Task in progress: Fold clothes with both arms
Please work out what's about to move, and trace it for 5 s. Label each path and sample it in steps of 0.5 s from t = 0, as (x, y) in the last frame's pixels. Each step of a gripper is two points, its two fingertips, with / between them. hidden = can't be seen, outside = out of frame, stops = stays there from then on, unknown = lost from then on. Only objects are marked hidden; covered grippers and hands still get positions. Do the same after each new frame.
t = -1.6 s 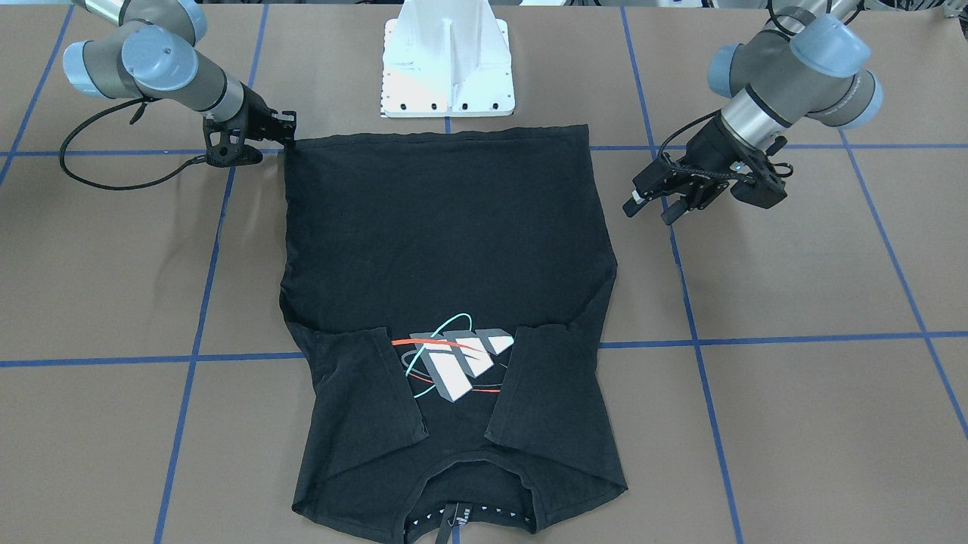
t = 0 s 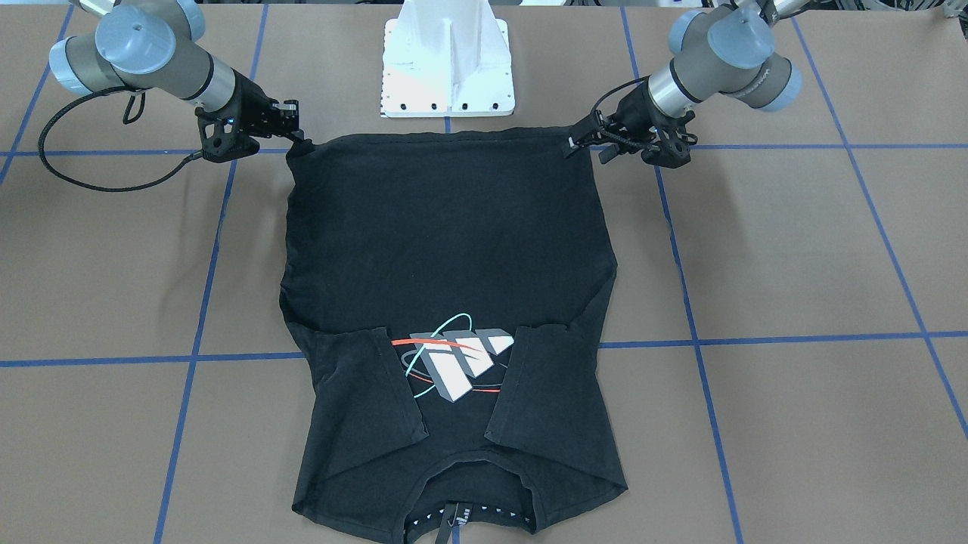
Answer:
robot's left gripper: (596, 162)/(562, 156) (596, 143)/(563, 140) (594, 141)/(560, 140) (589, 136)/(555, 135) (582, 129)/(552, 130) (582, 127)/(551, 127) (583, 127)/(552, 128) (582, 128)/(553, 129) (574, 130)/(556, 130) (561, 123)/(559, 123) (554, 107)/(552, 107)
robot's right gripper: (301, 137)/(300, 138) (304, 137)/(303, 137) (305, 136)/(304, 136) (306, 135)/(305, 135) (307, 135)/(305, 135) (308, 134)/(307, 135) (308, 134)/(307, 135) (308, 134)/(306, 135) (306, 133)/(305, 133) (306, 133)/(305, 133) (305, 114)/(304, 115)

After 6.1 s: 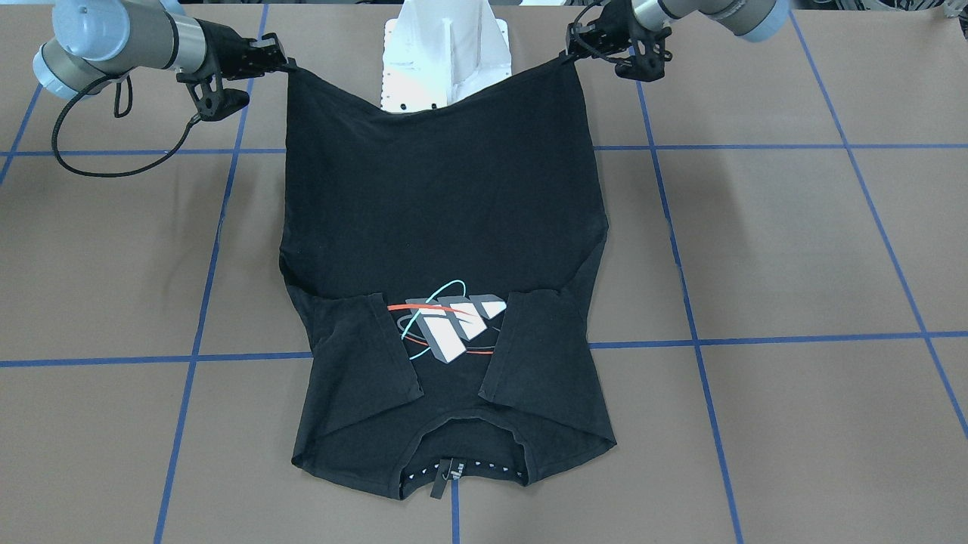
black T-shirt: (448, 283) (450, 275) (451, 280) (451, 293) (451, 304) (452, 310) (452, 314) (452, 317) (453, 326) (454, 338) (455, 343)
robot's left gripper: (559, 63)/(557, 63) (565, 50)/(564, 50) (565, 67)/(563, 67) (567, 103)/(565, 103) (584, 136)/(583, 135) (606, 157)/(604, 157) (619, 168)/(618, 168) (621, 175)/(619, 174) (630, 193)/(628, 193) (656, 235)/(655, 236) (669, 278)/(667, 278)
robot's right gripper: (295, 65)/(294, 65) (296, 55)/(295, 55) (308, 82)/(307, 83) (303, 120)/(302, 120) (294, 150)/(293, 150) (284, 164)/(283, 165) (276, 171)/(275, 172) (269, 178)/(268, 178) (261, 193)/(260, 193) (253, 214)/(252, 215) (245, 238)/(244, 239)

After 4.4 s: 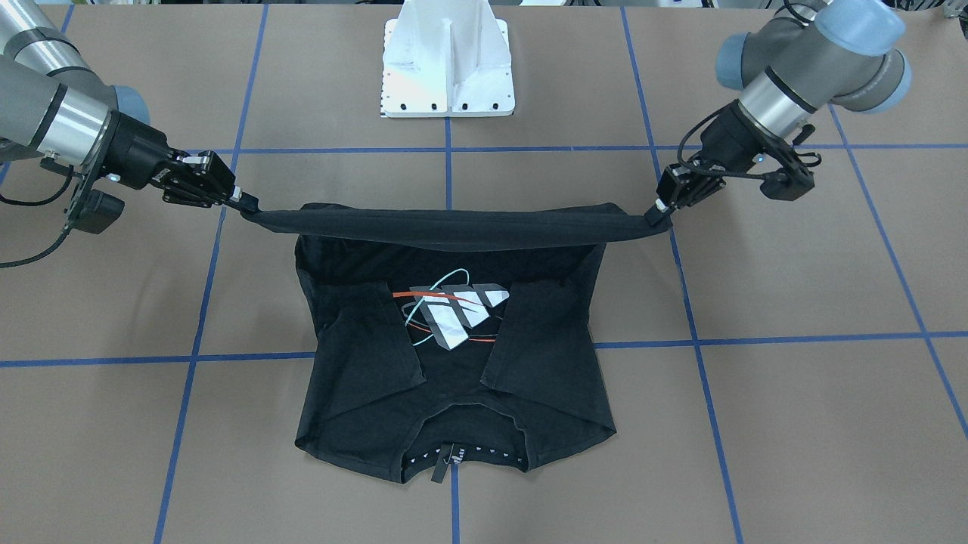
black T-shirt: (454, 334) (455, 342) (457, 346) (458, 350) (459, 355) stops
robot's left gripper: (650, 224)/(648, 224) (668, 269)/(666, 269) (669, 297)/(668, 297) (664, 307)/(663, 307) (659, 337)/(658, 338) (646, 371)/(645, 371) (647, 381)/(645, 382) (655, 386)/(654, 387) stops
robot's right gripper: (256, 208)/(255, 209) (245, 232)/(244, 232) (241, 269)/(240, 270) (237, 318)/(236, 318) (247, 357)/(246, 357) (284, 366)/(283, 366) (281, 371)/(280, 371) (262, 388)/(261, 388) (255, 401)/(254, 401) (253, 412)/(252, 412) (269, 410)/(268, 410)

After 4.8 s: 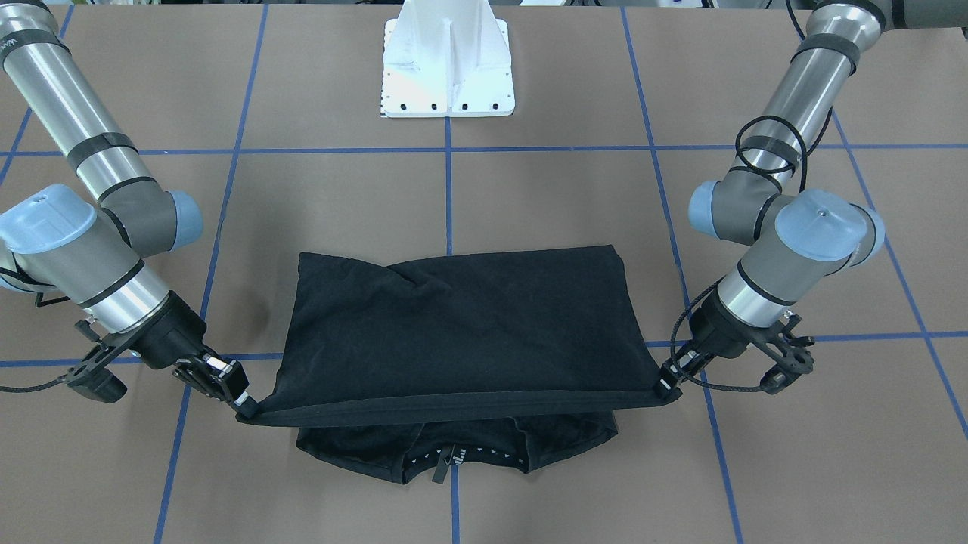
robot's left gripper: (657, 393)/(656, 394) (656, 389)/(644, 396) (669, 377)/(636, 396) (669, 376)/(636, 393) (667, 373)/(633, 390) stops
robot's right gripper: (260, 412)/(259, 412) (278, 409)/(276, 409) (298, 412)/(268, 407) (310, 400)/(271, 395) (315, 381)/(276, 373) (325, 342)/(282, 327) (332, 296)/(291, 283) (331, 275)/(290, 263) (332, 274)/(295, 263) (321, 276)/(299, 269) (318, 273)/(297, 267)

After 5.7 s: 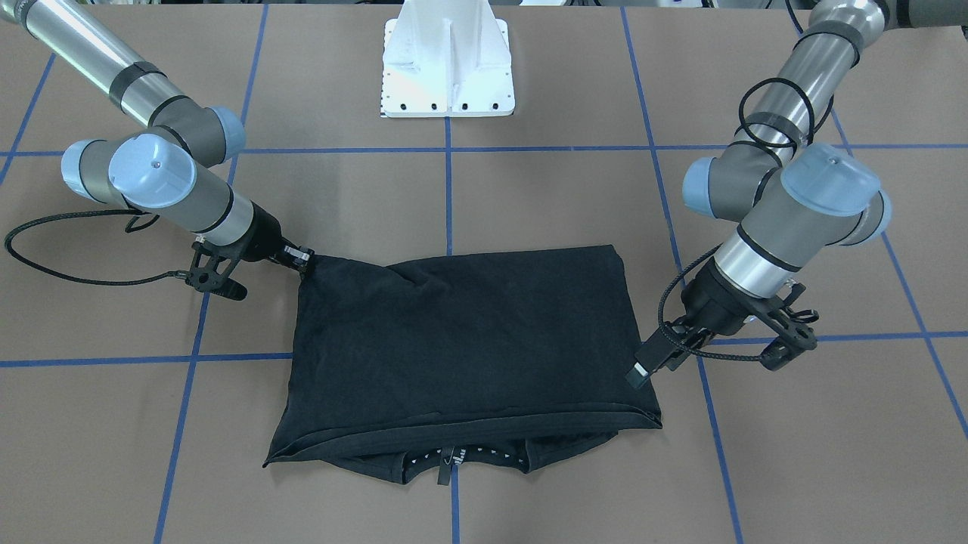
black T-shirt: (463, 361) (458, 334) (454, 307) (450, 280) (449, 270) (449, 262) stops
robot's left gripper: (666, 368)/(633, 384) (666, 368)/(633, 384) (667, 369)/(633, 385) (654, 365)/(619, 379) (647, 359)/(612, 373) (648, 360)/(614, 374) (648, 359)/(613, 372) (650, 348)/(616, 360) (651, 336)/(617, 345) (654, 331)/(620, 341) (650, 328)/(616, 337)
robot's right gripper: (311, 270)/(310, 269) (319, 236)/(318, 235) (347, 149)/(346, 149) (376, 102)/(375, 102) (382, 91)/(382, 91) (387, 73)/(377, 75) (394, 76)/(354, 82) (373, 114)/(330, 118) (346, 158)/(304, 160) (329, 182)/(288, 183) (315, 195)/(275, 196)

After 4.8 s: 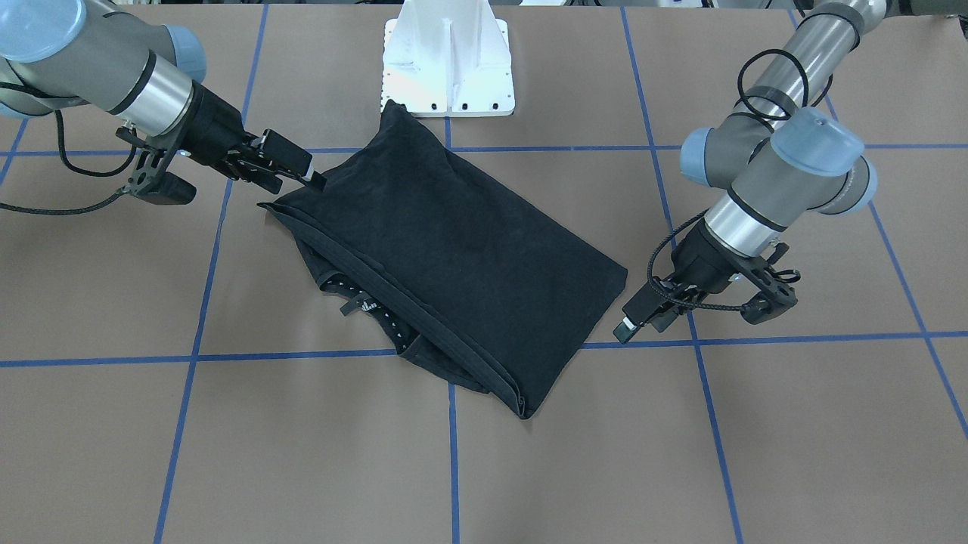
robot's left gripper: (653, 330)/(619, 339) (647, 326)/(612, 334) (643, 319)/(609, 327) (625, 280)/(591, 284) (637, 266)/(604, 271) (633, 263)/(600, 269) (629, 265)/(595, 272) (621, 264)/(589, 270) (617, 264)/(588, 270) (619, 265)/(590, 271) (625, 264)/(591, 271)
robot's right gripper: (319, 190)/(279, 192) (311, 198)/(271, 199) (305, 202)/(266, 203) (302, 204)/(262, 204) stops

